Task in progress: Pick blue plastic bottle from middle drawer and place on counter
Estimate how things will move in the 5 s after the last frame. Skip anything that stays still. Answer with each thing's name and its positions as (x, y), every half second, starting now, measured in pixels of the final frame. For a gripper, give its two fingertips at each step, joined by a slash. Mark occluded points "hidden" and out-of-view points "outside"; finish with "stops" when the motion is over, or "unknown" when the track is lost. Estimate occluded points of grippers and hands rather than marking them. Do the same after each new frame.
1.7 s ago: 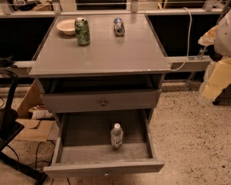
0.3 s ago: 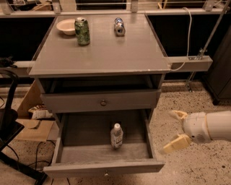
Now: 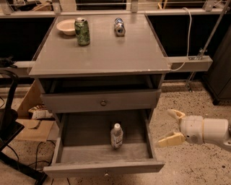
clear plastic bottle: (117, 137) (117, 137) (117, 137) (117, 137) (117, 137) (117, 137) (117, 137) (116, 136) (116, 136) (121, 133) (130, 118)
robot gripper: (154, 145)/(167, 111) (154, 145)/(166, 111) (145, 145)/(156, 111) (132, 145)/(142, 112) (119, 145)/(128, 113) (114, 146)/(123, 114) (110, 146)/(119, 118) (107, 145)/(115, 124) (106, 142)/(113, 128) (111, 137)/(117, 125) (120, 121)/(127, 109)

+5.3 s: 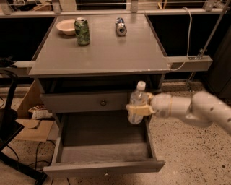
clear plastic bottle: (138, 104) (148, 58) (153, 27) (147, 30) (142, 32) (140, 34) (140, 34) (141, 33) (145, 31) stops
robot gripper: (127, 107)/(134, 95) (135, 61)/(143, 51) (139, 30)/(147, 22) (134, 31)/(142, 23) (129, 33)/(137, 25) (128, 34)/(136, 27) (128, 35)/(136, 27) (125, 36)/(138, 26) (121, 40)/(143, 23) (121, 39)/(143, 22) (129, 31)/(152, 13)

